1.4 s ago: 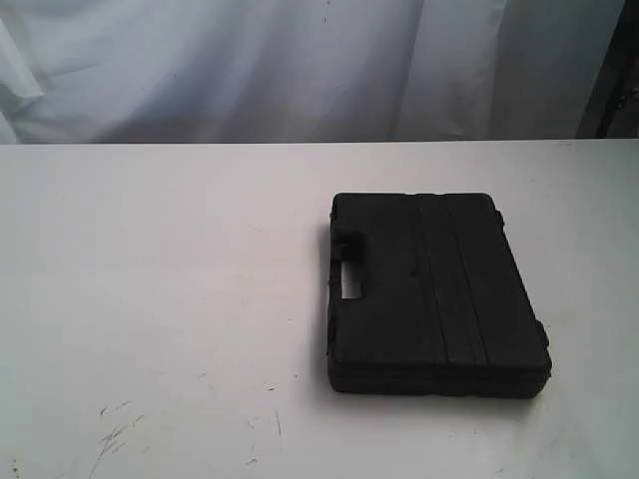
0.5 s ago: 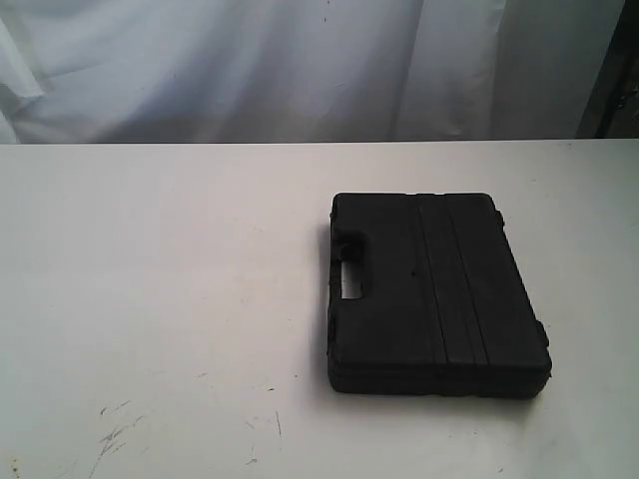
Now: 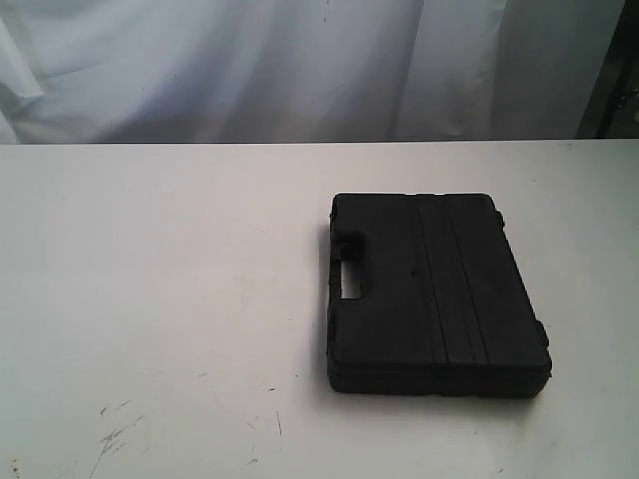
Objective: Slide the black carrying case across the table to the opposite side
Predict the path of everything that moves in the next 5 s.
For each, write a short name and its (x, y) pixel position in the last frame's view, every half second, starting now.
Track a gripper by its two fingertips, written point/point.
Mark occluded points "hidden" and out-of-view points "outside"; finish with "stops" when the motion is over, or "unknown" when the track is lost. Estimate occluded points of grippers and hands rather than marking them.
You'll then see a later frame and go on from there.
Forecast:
robot's right gripper: outside outside outside outside (548, 201)/(548, 201) (422, 227)/(422, 227) (351, 251)/(351, 251) (342, 267)/(345, 267) (322, 263)/(354, 266) (321, 279)/(352, 283) (321, 287)/(348, 290)

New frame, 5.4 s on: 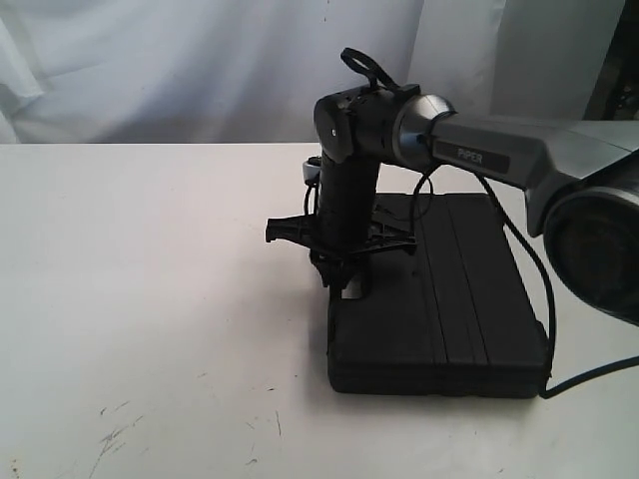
black carrying case: (434, 291) (424, 294) (383, 303) (360, 307) (336, 307) (312, 306) (296, 305) (293, 304) stops
robot's right gripper: (328, 292)/(342, 293) (315, 298)/(329, 299) (278, 302)/(292, 304) (255, 304)/(269, 306) (222, 301)/(237, 305) (205, 288)/(219, 293) (191, 292)/(205, 296) (184, 279)/(213, 288) (186, 227)/(214, 234) (207, 166)/(207, 166) (240, 161)/(240, 161)

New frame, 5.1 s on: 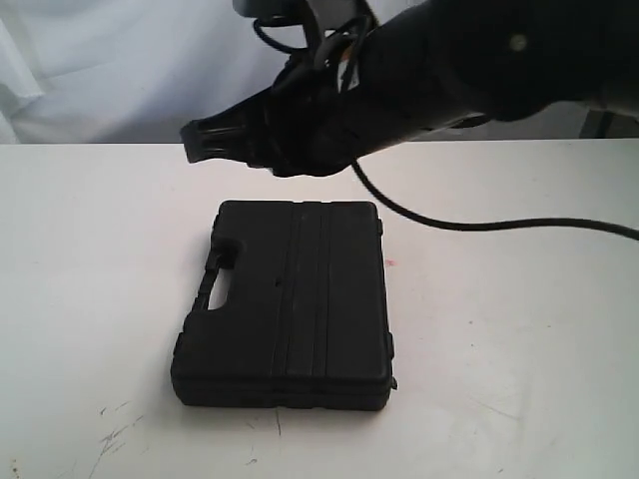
robot's right gripper: (256, 157)/(256, 157) (292, 86)/(292, 86) (363, 94)/(363, 94) (605, 153)/(605, 153) outside outside outside outside outside stops

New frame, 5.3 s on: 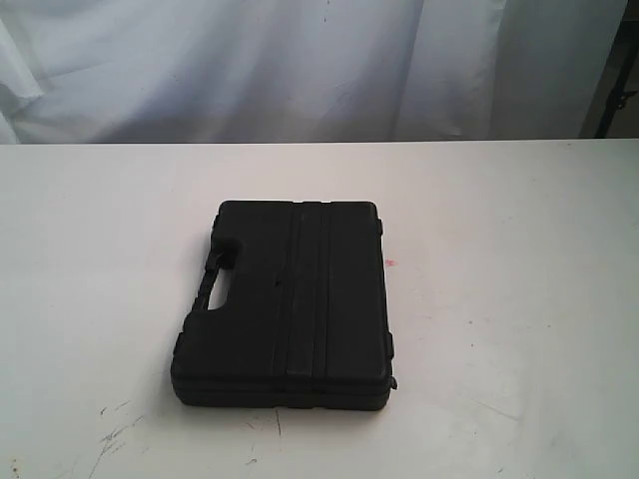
black carrying case: (289, 303) (289, 303) (289, 303) (289, 303) (289, 303) (289, 303) (289, 303) (289, 303) (289, 303) (284, 304) (234, 310)
robot's left gripper: outside outside outside outside outside (19, 221)/(19, 221) (201, 227)/(207, 227) (212, 270)/(240, 271) (221, 300)/(248, 302) (231, 310)/(245, 311) (177, 308)/(190, 311)

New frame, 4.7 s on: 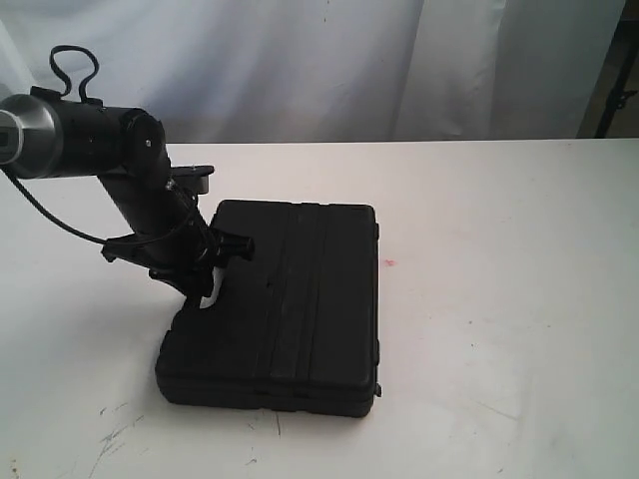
black carrying case: (278, 306) (217, 311) (191, 310) (165, 309) (142, 308) stops
robot's left gripper: (223, 308)/(236, 310) (153, 310)/(167, 313) (94, 308)/(108, 310) (82, 305)/(96, 308) (53, 263)/(105, 272) (21, 148)/(21, 148) outside outside outside outside outside

